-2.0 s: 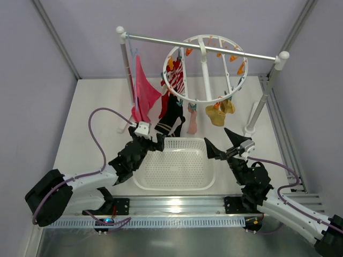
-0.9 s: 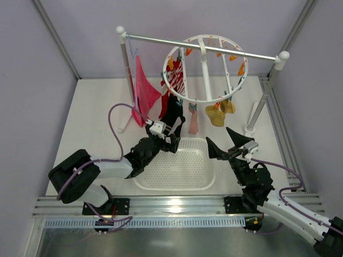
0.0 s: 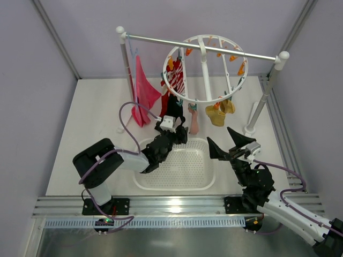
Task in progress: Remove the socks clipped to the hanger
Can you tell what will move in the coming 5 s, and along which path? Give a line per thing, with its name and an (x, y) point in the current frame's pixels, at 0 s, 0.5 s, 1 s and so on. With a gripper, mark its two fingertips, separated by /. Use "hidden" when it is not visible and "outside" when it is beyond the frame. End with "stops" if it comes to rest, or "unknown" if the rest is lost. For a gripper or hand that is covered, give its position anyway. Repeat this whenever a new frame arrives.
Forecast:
black sock with cuff stripes: (178, 118) (177, 118) (174, 120) (171, 120) (170, 120) (169, 121) (168, 121) stops
pink sock: (194, 120) (194, 120) (191, 121) (194, 121) (192, 121) (191, 121) (188, 120) (187, 120) (187, 120) (185, 119) (194, 115)
mustard yellow sock: (227, 106) (227, 107) (227, 108) (227, 107) (227, 108) (226, 108) (226, 108) (226, 108) (223, 109) (221, 110) (229, 102)
robot's left gripper: (173, 124)/(187, 127) (179, 127)/(179, 127) (174, 131)/(174, 131) (166, 132)/(166, 132) (163, 134)/(163, 134) (163, 134)/(163, 134) (161, 135)/(161, 135) (161, 135)/(161, 135) (160, 136)/(161, 136) (158, 136)/(159, 136) (158, 136)/(158, 137)
robot's right gripper: (208, 137)/(227, 127) (208, 137)/(226, 127) (199, 142)/(217, 131) (191, 133)/(209, 119) (173, 133)/(186, 113) (162, 122)/(179, 110) (164, 113)/(185, 107) (167, 106)/(185, 102) (169, 103)/(179, 99) (171, 102)/(175, 101) (163, 104)/(182, 98)

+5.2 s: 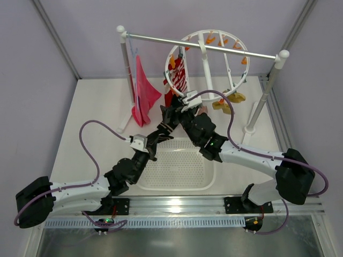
black sock with cuff stripes: (167, 125) (170, 144) (185, 160) (177, 165) stops
pink sock: (200, 114) (194, 121) (190, 125) (191, 121) (190, 123) (193, 123) (190, 121) (192, 121) (190, 121) stops
mustard yellow sock: (222, 107) (217, 119) (215, 115) stops
mustard yellow sock: (236, 97) (231, 106) (229, 105) (227, 107) (228, 106) (229, 106) (228, 106) (228, 106) (227, 107) stops
robot's left gripper: (157, 136)/(158, 136) (169, 143)/(169, 143) (184, 157)/(184, 157) (171, 153)/(185, 166) (164, 148)/(180, 160) (182, 135)/(197, 148) (183, 123)/(199, 134) (192, 126)/(193, 126) (190, 128)/(190, 128) stops
robot's right gripper: (162, 105)/(181, 98) (173, 119)/(192, 110) (206, 126)/(226, 122) (213, 127)/(232, 125) (213, 128)/(233, 126) (215, 129)/(234, 126) (214, 129)/(234, 126) (207, 131)/(227, 126) (193, 125)/(213, 116) (178, 118)/(199, 110) (179, 113)/(201, 105)

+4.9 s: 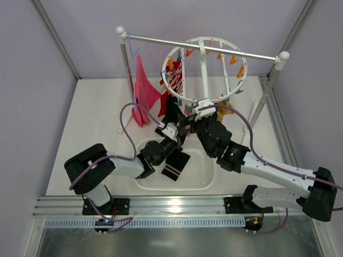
pink sock: (189, 121) (188, 121) (188, 124) (188, 134) (188, 140) (186, 160) (186, 170) (187, 163) stops
robot's left gripper: (189, 129)/(189, 129) (189, 129)/(190, 130) (190, 130)/(190, 130) (190, 131)/(190, 131) (189, 138)/(190, 138) (188, 164)/(188, 164) (182, 163)/(192, 179) (177, 157)/(190, 171) (184, 144)/(198, 158) (199, 131)/(211, 145) (206, 117)/(220, 130)
robot's right gripper: (179, 114)/(200, 106) (182, 108)/(201, 103) (191, 104)/(195, 102) (186, 106)/(201, 102) (190, 117)/(212, 111) (196, 122)/(218, 117) (199, 122)/(221, 118) (207, 122)/(229, 120) (222, 123)/(243, 125) (229, 125)/(249, 128) (231, 125)/(250, 128)

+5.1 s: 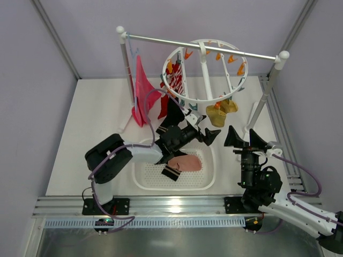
mustard yellow sock: (216, 116) (216, 115) (213, 117) (206, 121) (199, 122) (196, 124) (196, 124) (194, 124) (193, 124) (192, 127) (187, 138)
mustard yellow sock: (229, 106) (229, 106) (228, 107) (224, 111) (218, 114) (211, 113) (211, 114) (215, 114) hidden hidden hidden
robot's left gripper: (207, 117)/(220, 130) (209, 113)/(223, 126) (216, 118)/(217, 119) (206, 126)/(206, 126) (200, 128)/(201, 128) (198, 130)/(198, 130) (197, 131)/(197, 131) (197, 130)/(197, 131) (197, 130)/(197, 131) (195, 133)/(195, 133) (190, 148)/(190, 148)
robot's right gripper: (231, 125)/(250, 128) (230, 126)/(249, 128) (229, 126)/(249, 128) (215, 127)/(236, 124) (196, 125)/(216, 116) (189, 122)/(209, 110) (186, 114)/(205, 104) (185, 112)/(201, 104) (195, 105)/(198, 103) (196, 106)/(199, 104) (189, 109)/(207, 102)

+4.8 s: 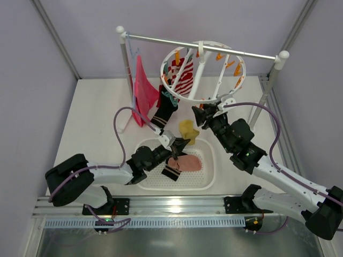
mustard yellow sock: (189, 132) (185, 149) (185, 161) (184, 162) stops
mustard yellow sock: hidden (228, 110) (227, 107) (224, 108) (224, 108) (228, 107) (225, 107) (222, 107) (215, 112) (211, 116) (208, 119)
robot's left gripper: (190, 139)/(190, 139) (183, 158)/(183, 158) (175, 158)/(190, 171) (174, 154)/(191, 167) (195, 133)/(211, 147) (213, 126)/(227, 141) (217, 109)/(235, 120) (218, 104)/(224, 106) (216, 115)/(216, 115) (213, 118)/(213, 118) (210, 119)/(210, 120)
robot's right gripper: (194, 106)/(201, 103) (192, 115)/(211, 107) (193, 117)/(213, 109) (198, 119)/(218, 111) (229, 118)/(250, 115) (244, 117)/(264, 121) (248, 118)/(268, 124) (247, 118)/(266, 123) (232, 114)/(253, 116) (213, 108)/(236, 107) (205, 102)/(228, 100)

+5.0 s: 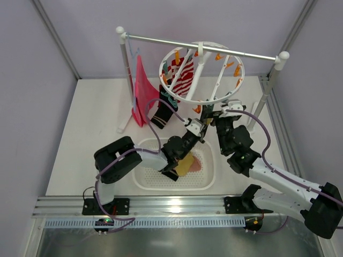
mustard yellow sock: (208, 119) (207, 121) (208, 121) (207, 119) (204, 121) (204, 123) (202, 125) hidden hidden hidden hidden
robot's left gripper: (210, 120)/(210, 120) (210, 122)/(211, 123) (210, 122)/(210, 122) (209, 122)/(210, 122) (208, 124)/(208, 124) (208, 125)/(208, 126) (207, 127)/(207, 127) (207, 129)/(207, 129) (206, 130)/(207, 130) (204, 133)/(204, 133) (203, 136)/(204, 136)
robot's right gripper: (204, 102)/(228, 100) (206, 97)/(230, 97) (218, 97)/(221, 98) (213, 101)/(236, 101) (206, 109)/(228, 105) (203, 110)/(226, 107) (201, 108)/(226, 110) (206, 107)/(231, 111) (196, 107)/(220, 110) (192, 109)/(216, 110) (194, 111)/(217, 114)

